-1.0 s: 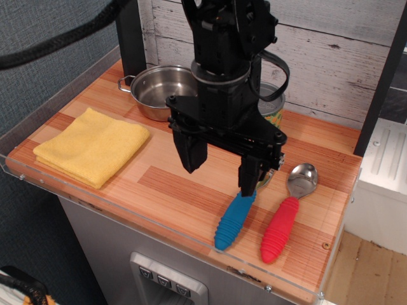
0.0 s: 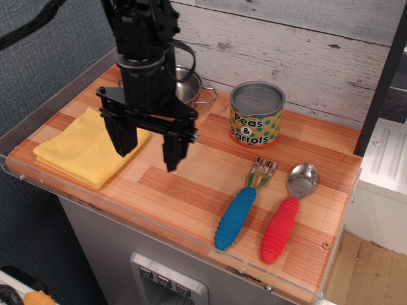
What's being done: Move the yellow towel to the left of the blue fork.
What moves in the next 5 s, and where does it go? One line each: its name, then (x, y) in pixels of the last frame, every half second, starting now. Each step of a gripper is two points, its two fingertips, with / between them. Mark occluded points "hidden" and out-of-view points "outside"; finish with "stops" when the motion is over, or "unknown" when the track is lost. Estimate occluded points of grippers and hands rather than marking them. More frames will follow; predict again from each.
yellow towel: (92, 147) (92, 147) (92, 147) (93, 147) (96, 148) (121, 158) (153, 168) (166, 172) (176, 177) (179, 180) (179, 180)
black robot gripper: (124, 156)/(171, 170) (82, 132)/(120, 146) (71, 132)/(89, 141) (78, 141)/(85, 144) (88, 151)/(95, 154) (113, 160)/(120, 163) (145, 170)/(152, 173) (158, 174)/(165, 178) (169, 179)/(176, 182) (163, 175)/(182, 181) (150, 151)/(194, 166)

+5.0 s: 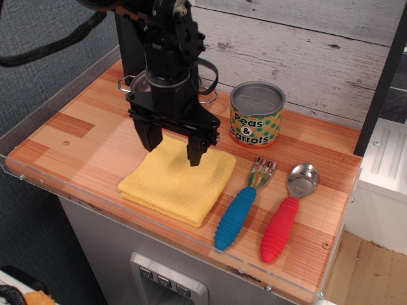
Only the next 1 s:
black robot gripper: (150, 151)/(194, 166) (191, 131)/(241, 149) (222, 107)/(270, 121)

